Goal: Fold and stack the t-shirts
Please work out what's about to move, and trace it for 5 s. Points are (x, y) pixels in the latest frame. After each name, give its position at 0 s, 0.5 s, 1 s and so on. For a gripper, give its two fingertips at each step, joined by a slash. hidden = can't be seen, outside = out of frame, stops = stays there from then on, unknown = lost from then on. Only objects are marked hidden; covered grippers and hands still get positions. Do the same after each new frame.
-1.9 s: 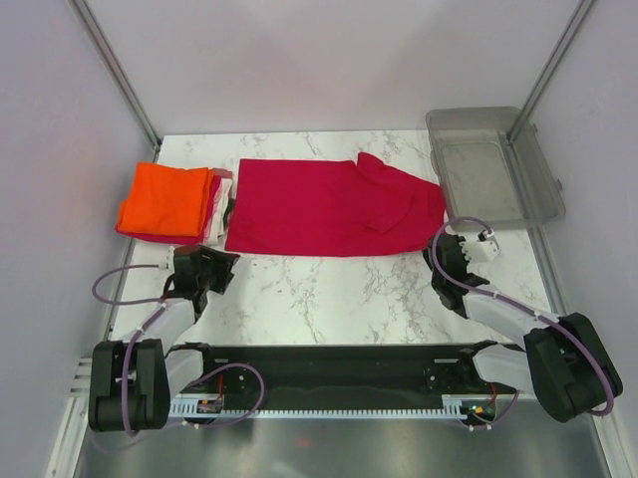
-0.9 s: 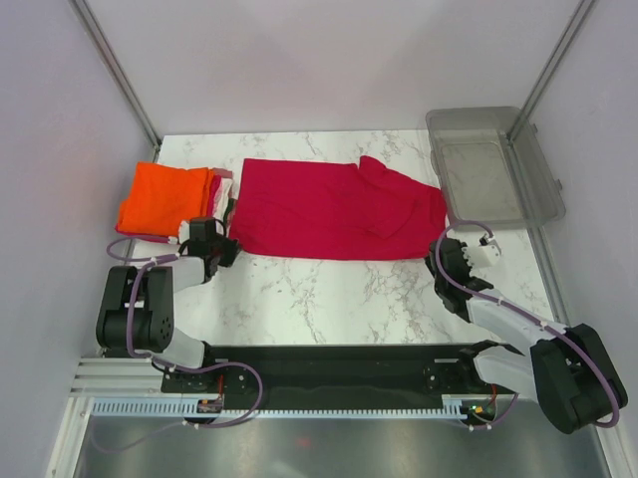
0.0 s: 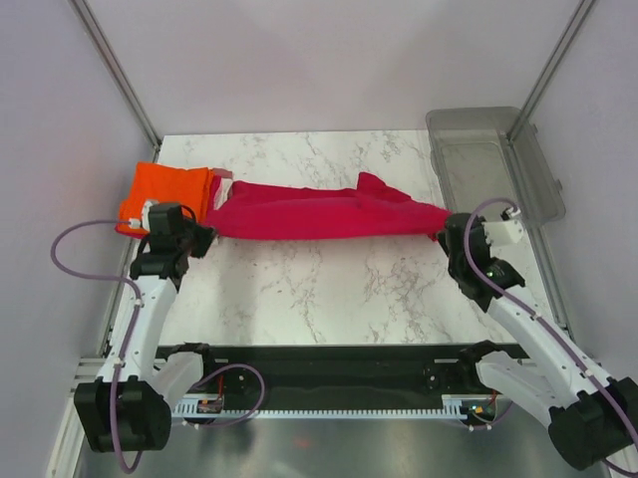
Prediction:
crimson t-shirt: (327, 211) (331, 231) (335, 250) (338, 260) (339, 259) (341, 258) (346, 253) stops
robot's left gripper: (214, 230)/(214, 230) (220, 284)/(220, 284) (207, 289)/(224, 261) (217, 238)/(239, 217) (226, 225)/(247, 207) (230, 221)/(249, 205) (233, 218)/(250, 206) (239, 201)/(253, 193) (238, 205)/(251, 199) (242, 201)/(242, 201) (239, 201)/(247, 197)
robot's right gripper: (448, 227)/(448, 227) (448, 281)/(449, 282) (433, 244)/(449, 254) (390, 200)/(413, 203) (391, 200)/(406, 203) (399, 205)/(399, 205) (414, 178)/(414, 178) stops

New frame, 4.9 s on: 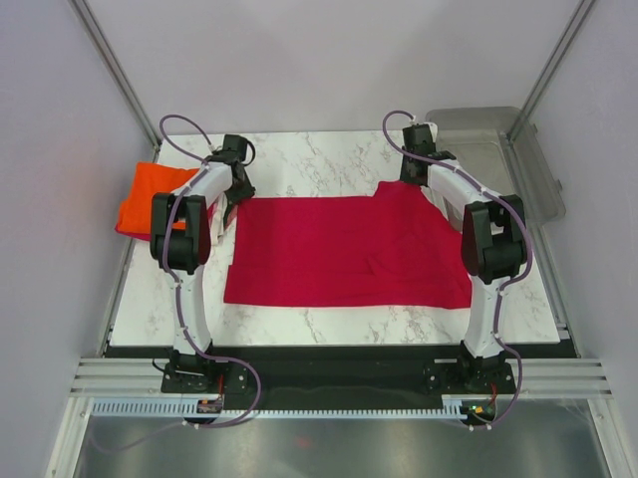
crimson t-shirt: (349, 249) (349, 249) (349, 249) (349, 249) (349, 251) (349, 253) (349, 262) (349, 269) stops
robot's left gripper: (239, 202)/(247, 199) (240, 197)/(247, 194) (238, 200)/(245, 197) (242, 199)/(242, 199) (242, 204)/(242, 204) (238, 211)/(238, 211) (233, 218)/(233, 218) (231, 234)/(231, 234) (220, 242)/(239, 232) (244, 244)/(257, 238) (241, 261)/(252, 255)
robot's right gripper: (412, 178)/(412, 178) (412, 178)/(412, 178) (412, 178)/(412, 178) (413, 179)/(413, 179) (421, 184)/(421, 184) (426, 196)/(426, 196) (427, 216)/(427, 216) (430, 238)/(432, 239) (418, 227)/(435, 232) (403, 232)/(414, 234) (426, 268)/(426, 268)

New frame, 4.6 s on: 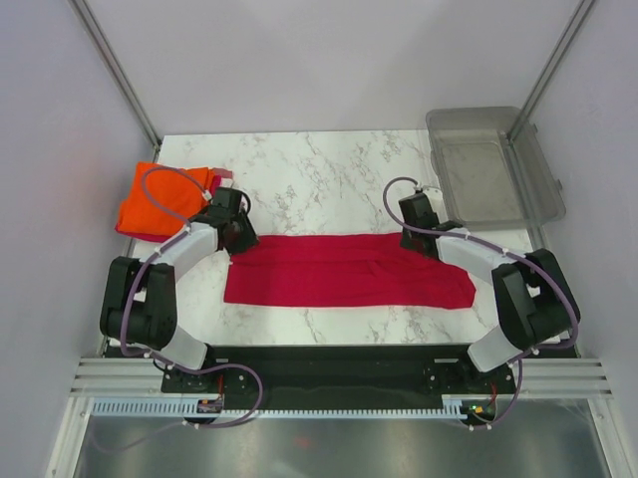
crimson t-shirt: (349, 271) (349, 271) (349, 271) (349, 272) (342, 258) (338, 249) stops
robot's left gripper: (245, 249)/(256, 244) (241, 261)/(252, 255) (237, 253)/(247, 246) (241, 236)/(252, 230) (248, 238)/(256, 233) (240, 227)/(250, 221) (276, 197)/(287, 192) (318, 216)/(328, 213) (326, 222)/(335, 219) stops
robot's right gripper: (407, 240)/(414, 242) (430, 268)/(431, 269) (404, 250)/(412, 253) (375, 239)/(382, 240) (366, 232)/(370, 233) (355, 219)/(365, 220) (339, 226)/(348, 227) (338, 228)/(348, 229) (342, 219)/(351, 220) (345, 238)/(352, 239) (353, 254)/(360, 255)

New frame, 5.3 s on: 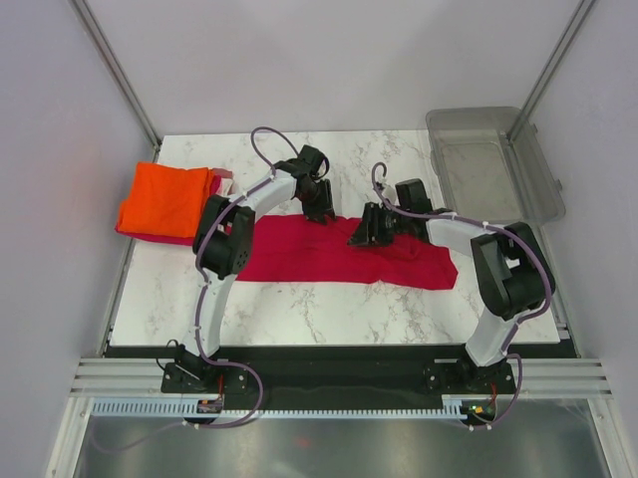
robot's left gripper: (326, 223)/(336, 221) (322, 214)/(333, 211) (337, 233)/(349, 232) (324, 234)/(334, 232) (305, 233)/(317, 230) (330, 220)/(346, 219) (346, 228)/(361, 229) (358, 235)/(358, 235) (360, 249)/(360, 249) (349, 265)/(353, 268) (346, 227)/(358, 231)
robot's right gripper: (348, 244)/(356, 245) (346, 241)/(353, 242) (378, 221)/(390, 223) (395, 227)/(403, 228) (397, 224)/(407, 226) (400, 229)/(410, 231) (403, 236)/(405, 236) (406, 239)/(406, 239) (411, 239)/(411, 239) (408, 236)/(413, 237) (407, 229)/(421, 231)

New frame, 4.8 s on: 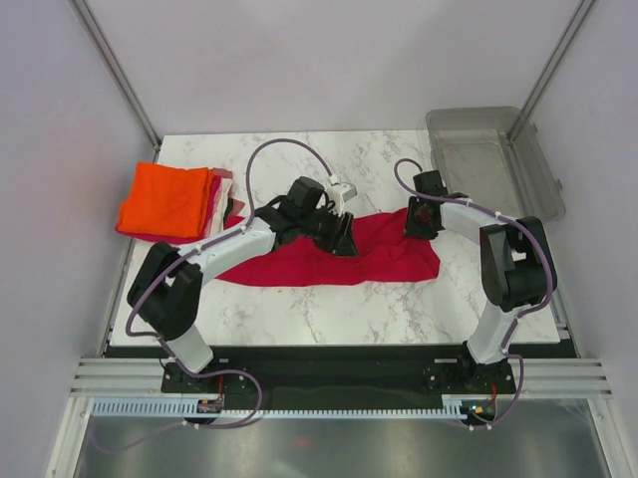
crimson t-shirt: (327, 250) (327, 250) (327, 250) (327, 250) (327, 250) (327, 250) (324, 248) (315, 218) (317, 208) stops
robot's left gripper: (347, 248)/(357, 253) (358, 220)/(368, 221) (351, 238)/(362, 238) (346, 241)/(357, 242) (347, 238)/(357, 239) (340, 230)/(358, 231) (308, 203)/(328, 202) (269, 228)/(290, 224) (251, 236)/(272, 232) (237, 239)/(259, 233) (230, 239)/(253, 232)
robot's right gripper: (408, 235)/(418, 237) (400, 219)/(409, 221) (367, 238)/(373, 238) (387, 267)/(393, 267) (397, 264)/(412, 266) (387, 255)/(405, 259) (401, 267)/(415, 273) (388, 187)/(401, 194) (371, 186)/(390, 195) (322, 255)/(339, 264) (270, 270)/(283, 281)

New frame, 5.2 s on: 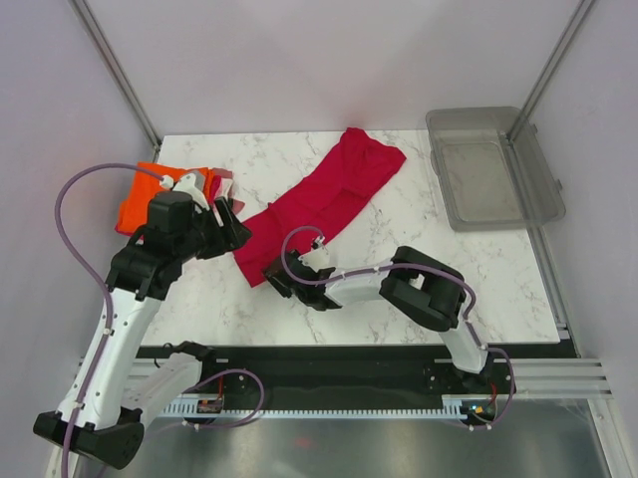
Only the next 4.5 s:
crimson t-shirt: (319, 206) (323, 216) (347, 231) (347, 231) (347, 231) (347, 231) (347, 231) (348, 229) (351, 216) (353, 202)
robot's left gripper: (226, 239)/(250, 232) (234, 253)/(257, 247) (274, 299)/(296, 297) (283, 310)/(303, 307) (282, 307)/(311, 303) (289, 308)/(309, 305) (293, 314)/(303, 313) (301, 314)/(301, 314) (310, 253)/(310, 253) (322, 212)/(322, 212)
robot's right gripper: (264, 271)/(271, 277) (309, 291)/(309, 291) (364, 310)/(382, 316) (366, 319)/(375, 321) (367, 322)/(370, 322) (367, 323)/(367, 323) (367, 324)/(367, 324) (370, 327)/(370, 327) (384, 266)/(384, 266) (387, 227)/(387, 227)

